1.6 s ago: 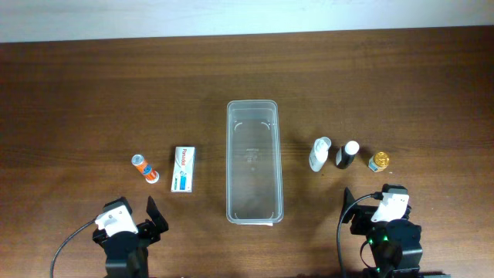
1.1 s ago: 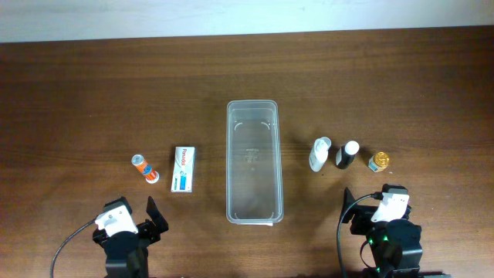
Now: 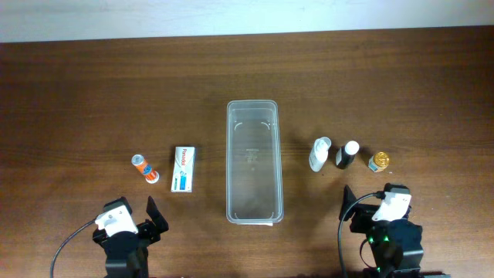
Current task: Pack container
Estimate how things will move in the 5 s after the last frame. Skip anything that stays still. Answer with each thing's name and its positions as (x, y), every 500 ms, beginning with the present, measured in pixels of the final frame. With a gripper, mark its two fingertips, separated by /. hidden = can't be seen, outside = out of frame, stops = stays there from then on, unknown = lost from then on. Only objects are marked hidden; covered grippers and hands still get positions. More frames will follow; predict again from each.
white plastic bottle: (320, 154) (320, 154) (320, 154) (320, 154) (320, 154) (320, 154) (320, 153) (311, 138) (285, 119) (257, 124) (245, 121)
robot's right gripper: (347, 188)/(384, 191) (343, 178)/(378, 178) (344, 115)/(383, 118) (310, 129)/(345, 132) (313, 139)/(338, 141) (312, 146)/(328, 147) (318, 148)/(327, 148) (321, 133)/(326, 133) (271, 123)/(277, 121) (253, 124)/(258, 123) (242, 121)/(247, 121)

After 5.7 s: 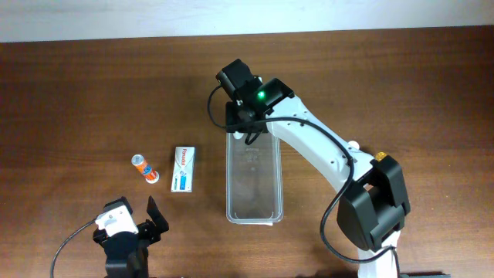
dark bottle with white cap: (347, 155) (347, 155) (347, 155) (347, 155) (347, 155) (343, 140) (290, 117) (254, 120) (250, 120) stops
robot's right gripper: (232, 123)/(252, 123) (286, 109)/(318, 111) (344, 136)/(366, 140) (337, 149)/(354, 152) (344, 150)/(352, 151) (348, 150)/(353, 151) (292, 117)/(298, 117) (260, 125)/(266, 124) (252, 121)/(257, 121) (251, 121)/(256, 121) (244, 123)/(259, 124)

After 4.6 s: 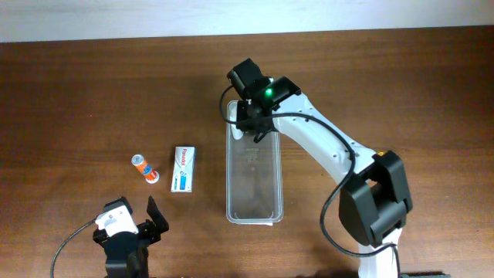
small jar with gold lid: (379, 161) hidden (379, 161) (379, 161) (379, 161) (379, 161) (378, 161) (377, 161) (376, 161) (376, 166) (354, 145)
robot's right gripper: (251, 123)/(256, 123) (246, 126)/(262, 126) (307, 108)/(339, 112) (376, 123)/(406, 134) (369, 153)/(392, 163) (366, 154)/(387, 164) (368, 156)/(384, 164) (369, 157)/(384, 164) (369, 157)/(384, 163) (371, 161)/(381, 165) (350, 142)/(359, 143)

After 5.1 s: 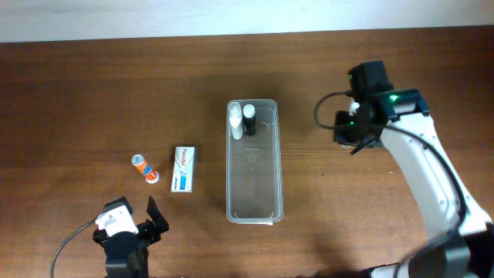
small jar with gold lid: (348, 139) hidden hidden hidden hidden hidden (264, 137) stops
clear plastic container: (254, 162) (254, 162) (254, 162) (257, 162) (262, 161) stops
robot's left gripper: (114, 215)/(151, 199) (114, 215)/(151, 199) (114, 215)/(151, 199) (114, 215)/(151, 199) (114, 215)/(151, 199) (114, 215)/(151, 199) (109, 210)/(146, 194) (102, 201)/(140, 184) (90, 173)/(134, 157) (107, 157)/(149, 146) (124, 170)/(152, 163)
robot's right gripper: (341, 135)/(350, 136) (273, 132)/(283, 130) (257, 142)/(265, 140) (255, 140)/(267, 137) (256, 135)/(270, 132) (269, 138)/(289, 134) (341, 118)/(383, 130) (370, 117)/(409, 137) stops

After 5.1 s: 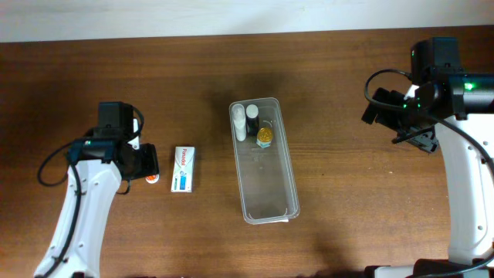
orange tablet tube: (145, 168) (145, 168) (181, 147) (217, 126) (229, 128) (242, 131) (249, 132) stops
robot's left gripper: (127, 171)/(152, 165) (131, 163)/(152, 159) (136, 162)/(145, 160) (203, 115)/(213, 116) (253, 132)/(262, 135) (248, 130)/(257, 133) (251, 122)/(261, 125) (250, 122)/(264, 127) (245, 115)/(267, 123) (185, 119)/(214, 123) (174, 156)/(200, 156)

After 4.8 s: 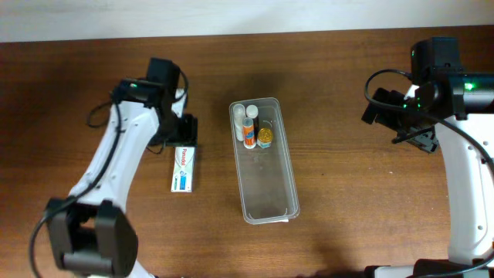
white Panadol box: (183, 169) (183, 169) (187, 173) (224, 178) (262, 183) (253, 173) stops
robot's left gripper: (167, 141)/(194, 141) (176, 163)/(202, 164) (181, 171)/(197, 171) (193, 154)/(211, 153) (250, 161)/(271, 161) (259, 163)/(277, 163) (217, 164)/(240, 165) (107, 148)/(142, 132) (85, 158)/(124, 133) stops
robot's right gripper: (369, 117)/(409, 137) (369, 117)/(409, 137) (369, 117)/(409, 137) (369, 117)/(409, 137) (369, 117)/(409, 137) (369, 117)/(409, 137) (369, 117)/(409, 137) (369, 117)/(409, 137) (369, 117)/(409, 137) (375, 116)/(416, 137) (397, 125)/(443, 138)

